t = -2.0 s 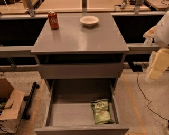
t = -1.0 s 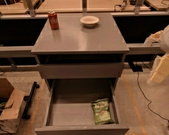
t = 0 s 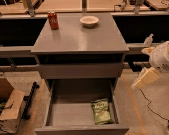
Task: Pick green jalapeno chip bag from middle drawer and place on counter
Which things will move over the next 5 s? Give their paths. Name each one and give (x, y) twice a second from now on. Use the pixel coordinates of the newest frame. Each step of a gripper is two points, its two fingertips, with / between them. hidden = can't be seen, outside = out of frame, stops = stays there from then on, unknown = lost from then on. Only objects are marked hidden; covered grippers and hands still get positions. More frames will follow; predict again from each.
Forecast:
robot gripper with cream fingers: (133, 88)/(143, 51) (126, 94)/(135, 64) (119, 99)/(129, 72) (115, 102)/(126, 77) (111, 106)/(121, 83) (108, 109)/(118, 87) (106, 110)/(115, 89) (104, 111)/(113, 92) (102, 111)/(110, 96) (98, 114)/(107, 101) (95, 116)/(106, 104)

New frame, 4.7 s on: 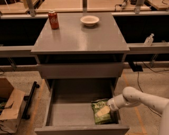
green jalapeno chip bag: (102, 112) (102, 112) (99, 114) (96, 116) stops
robot gripper with cream fingers: (96, 115)/(107, 102) (95, 116)/(105, 105) (95, 116)/(103, 108) (96, 114)/(100, 110) (96, 113)/(99, 109) (96, 110)/(98, 107) (95, 107)/(97, 101) (93, 106)/(98, 94) (90, 108)/(98, 88) (89, 112)/(97, 95) (89, 117)/(97, 102)

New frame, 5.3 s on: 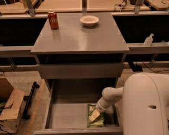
green jalapeno chip bag: (96, 116) (96, 117) (96, 115) (97, 111) (97, 102) (103, 94) (104, 91) (102, 81) (99, 65) (98, 62) (97, 54)
robot gripper with cream fingers: (90, 121)/(97, 108) (93, 120)/(97, 112) (95, 117)/(97, 112) (96, 111)/(98, 108) (97, 102)/(99, 98) (104, 95)/(107, 91) (106, 93)/(109, 88) (104, 82)/(106, 77) (101, 65)/(104, 59) (100, 63)/(103, 57) (99, 55)/(102, 48)

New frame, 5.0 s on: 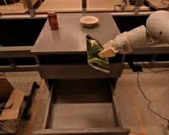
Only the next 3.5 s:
green jalapeno chip bag: (97, 54) (94, 41) (90, 28) (86, 28) (83, 30) (83, 31) (83, 31) (81, 34)
robot gripper with cream fingers: (99, 55)/(102, 48) (96, 41)/(99, 34) (91, 29)/(95, 23) (87, 28)/(91, 23) (84, 30)/(87, 25) (83, 31)/(86, 26) (82, 32)/(86, 25) (81, 38)/(88, 22)

